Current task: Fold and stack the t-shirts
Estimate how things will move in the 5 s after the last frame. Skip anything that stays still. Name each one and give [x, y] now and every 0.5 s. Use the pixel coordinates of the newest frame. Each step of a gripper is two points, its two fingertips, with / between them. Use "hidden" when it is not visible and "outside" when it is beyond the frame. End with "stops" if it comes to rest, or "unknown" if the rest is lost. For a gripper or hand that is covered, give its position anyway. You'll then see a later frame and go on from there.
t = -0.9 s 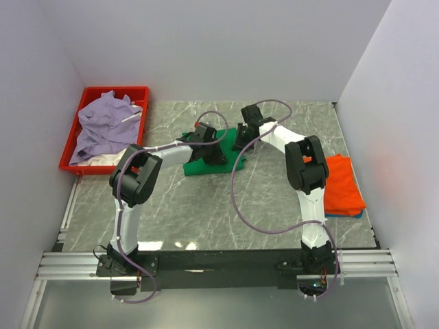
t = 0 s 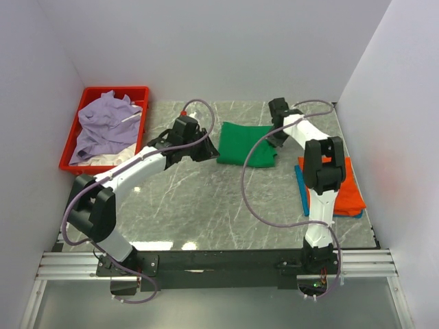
green t-shirt: [247, 145] [278, 145] [301, 146] [315, 151] [321, 152] [325, 149] [331, 147] [328, 162] [326, 176] stops
robot's left gripper: [216, 156]/[219, 155] [218, 160]/[221, 159] [224, 161]/[227, 160] [228, 162]/[231, 161] [232, 160]/[235, 159] [233, 161]/[236, 160] [234, 160]/[237, 160] [235, 161]/[238, 160] [233, 169]/[237, 168] [217, 172]/[220, 171] [192, 194]/[195, 193]
robot's right gripper: [272, 146]/[272, 146] [304, 150]/[304, 150] [324, 149]/[324, 149] [341, 143]/[341, 143] [345, 145]/[345, 145] [349, 136]/[349, 136] [354, 133]/[354, 133] [355, 142]/[355, 142] [330, 178]/[337, 193] [286, 168]/[300, 180] [246, 189]/[265, 194]

